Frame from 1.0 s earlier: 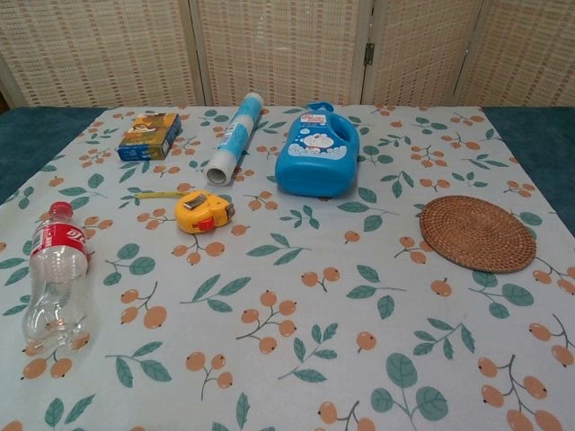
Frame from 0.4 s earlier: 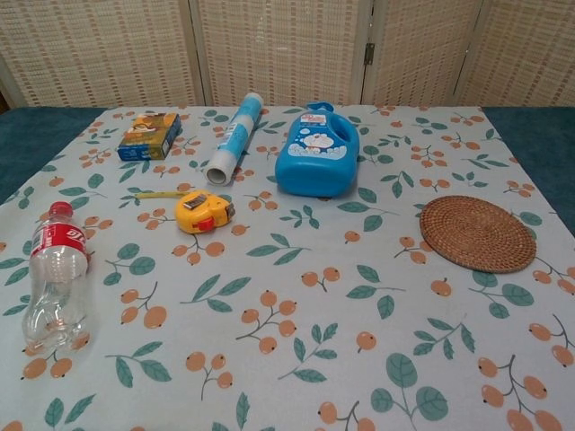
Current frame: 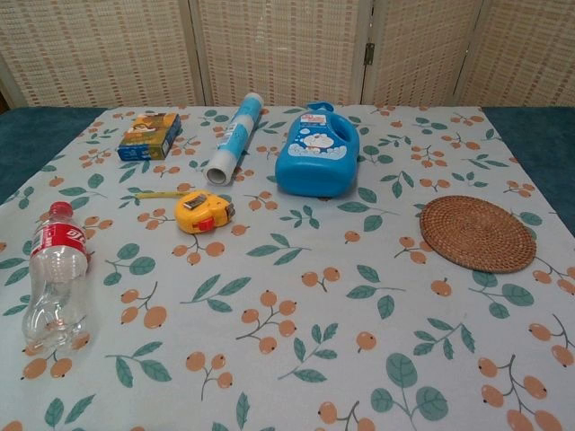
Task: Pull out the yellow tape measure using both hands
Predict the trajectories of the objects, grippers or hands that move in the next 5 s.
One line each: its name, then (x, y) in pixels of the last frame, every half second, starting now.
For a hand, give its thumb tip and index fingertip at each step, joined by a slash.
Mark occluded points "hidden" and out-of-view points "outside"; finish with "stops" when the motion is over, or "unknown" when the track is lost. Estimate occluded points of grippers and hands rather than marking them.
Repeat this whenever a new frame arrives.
yellow tape measure: (203, 212) (203, 212) (203, 212) (203, 212) (200, 213) (195, 216) (194, 218) (195, 217) (207, 199) (230, 163) (252, 131)
left robot hand: outside (66, 181)/(121, 101) (154, 187)/(202, 144) (173, 212)/(221, 174) (175, 227)/(220, 193) (167, 232)/(208, 196) (170, 239)/(209, 198) (177, 236)/(211, 197) (193, 221)/(221, 177) (216, 191)/(246, 133) (237, 165)/(269, 96)
right robot hand: outside outside outside outside outside outside outside outside outside (543, 105)/(522, 83) (405, 109)/(379, 96)

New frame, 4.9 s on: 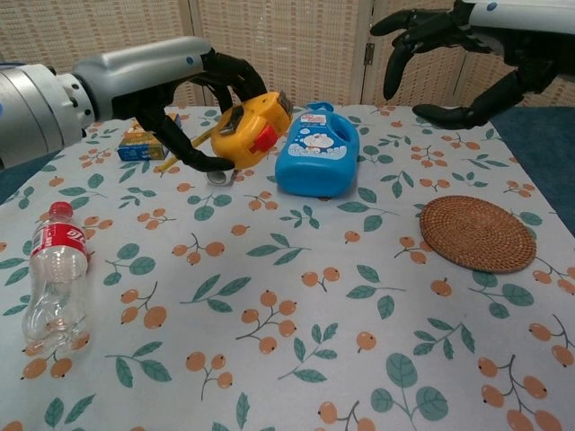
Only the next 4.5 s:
yellow tape measure: (248, 131) (268, 133) (276, 135) (283, 137) (287, 139) (283, 139) (282, 145) (261, 156) (242, 160) (272, 148)
left robot hand: (234, 164)/(265, 96) (252, 168)/(284, 98) (260, 170)/(294, 99) (266, 173)/(301, 101) (270, 174)/(305, 103) (267, 173)/(300, 105) (267, 179)/(299, 112) (240, 187)/(274, 126) (203, 195)/(236, 140) (176, 202)/(208, 150)
right robot hand: (414, 110)/(387, 97) (368, 105)/(345, 94) (354, 110)/(331, 99) (345, 114)/(323, 102) (343, 120)/(322, 105) (344, 122)/(323, 110) (341, 120)/(341, 118) (355, 127)/(353, 124) (402, 117)/(399, 114) (513, 91)/(506, 87)

